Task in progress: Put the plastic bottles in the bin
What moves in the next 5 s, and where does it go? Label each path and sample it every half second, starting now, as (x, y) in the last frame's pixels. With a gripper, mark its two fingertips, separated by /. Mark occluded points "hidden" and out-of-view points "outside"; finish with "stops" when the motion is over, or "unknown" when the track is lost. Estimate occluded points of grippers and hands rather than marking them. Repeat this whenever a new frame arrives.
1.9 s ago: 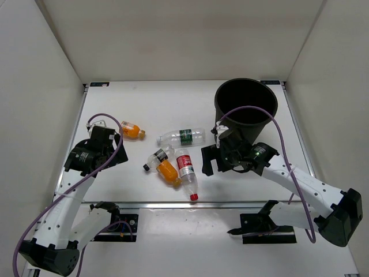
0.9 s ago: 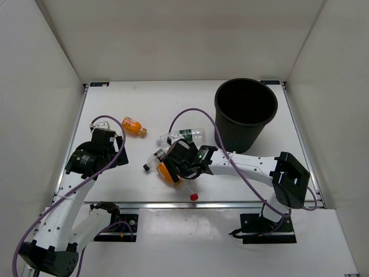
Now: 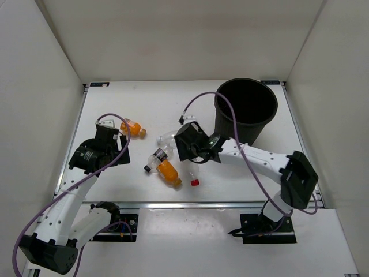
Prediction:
clear bottle with red label: (190, 157) (232, 79) hidden (232, 114) (234, 114) (234, 114) (235, 114) (235, 114) (236, 114) (241, 113) (240, 113)
orange juice bottle: (168, 173) (168, 173) (168, 173) (168, 173) (168, 173) (168, 173) (179, 152) (208, 105) hidden (232, 120) hidden
robot's left gripper: (102, 161)/(125, 157) (114, 160)/(135, 158) (130, 163)/(150, 163) (147, 177)/(166, 172) (157, 174)/(174, 166) (157, 177)/(174, 170) (168, 161)/(181, 157) (203, 97)/(218, 95) (228, 89)/(248, 89) (168, 83)/(190, 81) (114, 147)/(133, 139)
robot's right gripper: (183, 153)/(192, 150) (227, 72)/(240, 71) (243, 94)/(265, 92) (243, 96)/(269, 95) (247, 111)/(273, 110) (247, 114)/(273, 112) (257, 116)/(283, 117) (301, 134)/(325, 147) (293, 146)/(315, 159) (287, 126)/(314, 134) (196, 137)/(214, 126)

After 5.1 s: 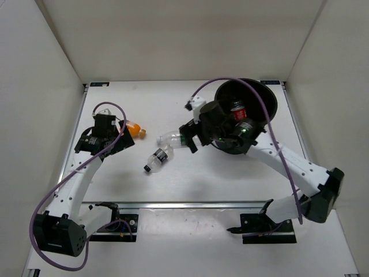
orange juice bottle: (132, 129) (132, 129) (132, 129) (132, 129) (132, 129) (132, 129) (132, 129) (132, 129) (131, 121) (134, 111) (137, 105)
small clear bottle with black label: (159, 158) (159, 158) (159, 158) (161, 159) hidden (258, 79) hidden hidden hidden hidden hidden
robot's left gripper: (112, 151)/(131, 142) (102, 161)/(121, 151) (102, 168)/(122, 158) (108, 169)/(128, 161) (110, 167)/(130, 158) (116, 161)/(134, 151) (113, 151)/(129, 138) (118, 137)/(132, 125) (120, 133)/(133, 121) (125, 120)/(137, 108) (130, 101)/(143, 90)
robot's right gripper: (187, 143)/(204, 130) (160, 153)/(179, 148) (152, 150)/(171, 151) (157, 156)/(170, 157) (151, 157)/(163, 153) (240, 80)/(255, 81) (241, 96)/(262, 97) (289, 91)/(313, 100) (287, 102)/(309, 112) (281, 105)/(303, 115) (279, 110)/(300, 121)

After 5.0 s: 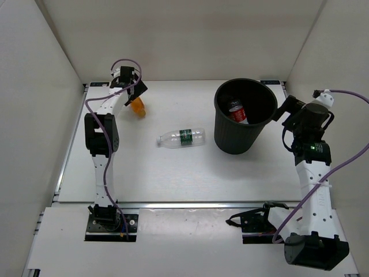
orange juice bottle: (137, 105) (138, 106) (139, 108) (193, 91) (239, 101) (237, 121) stops
clear bottle with green label: (182, 138) (182, 138) (182, 138) (182, 138) (182, 138) (182, 138) (182, 138) (182, 138) (182, 139) (184, 136) (230, 69)
robot's left gripper: (130, 101)/(143, 90) (130, 110)/(142, 101) (133, 111)/(144, 104) (212, 67)/(228, 66) (232, 89)/(251, 90) (209, 77)/(230, 78) (107, 149)/(127, 139) (93, 161)/(113, 149) (91, 168)/(113, 157) (92, 168)/(113, 157) (96, 161)/(117, 151)
robot's right gripper: (279, 110)/(300, 121) (279, 109)/(300, 120) (287, 121)/(308, 134) (286, 159)/(303, 175) (274, 156)/(292, 169) (287, 134)/(310, 146) (194, 118)/(213, 104) (166, 149)/(171, 132) (177, 146)/(181, 131) (173, 147)/(175, 139) (214, 65)/(227, 56)

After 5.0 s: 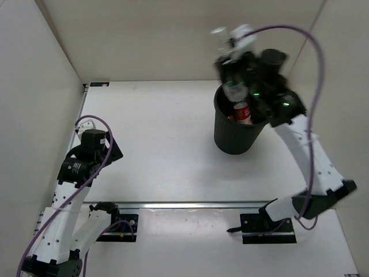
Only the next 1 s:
clear bottle with green label: (229, 66) (239, 104) (232, 109)
robot's left gripper: (96, 161)/(117, 151) (102, 159)/(122, 149) (106, 157)/(127, 149)
robot's right gripper: (214, 64)/(227, 56) (236, 98)/(255, 94) (293, 113)/(310, 121)

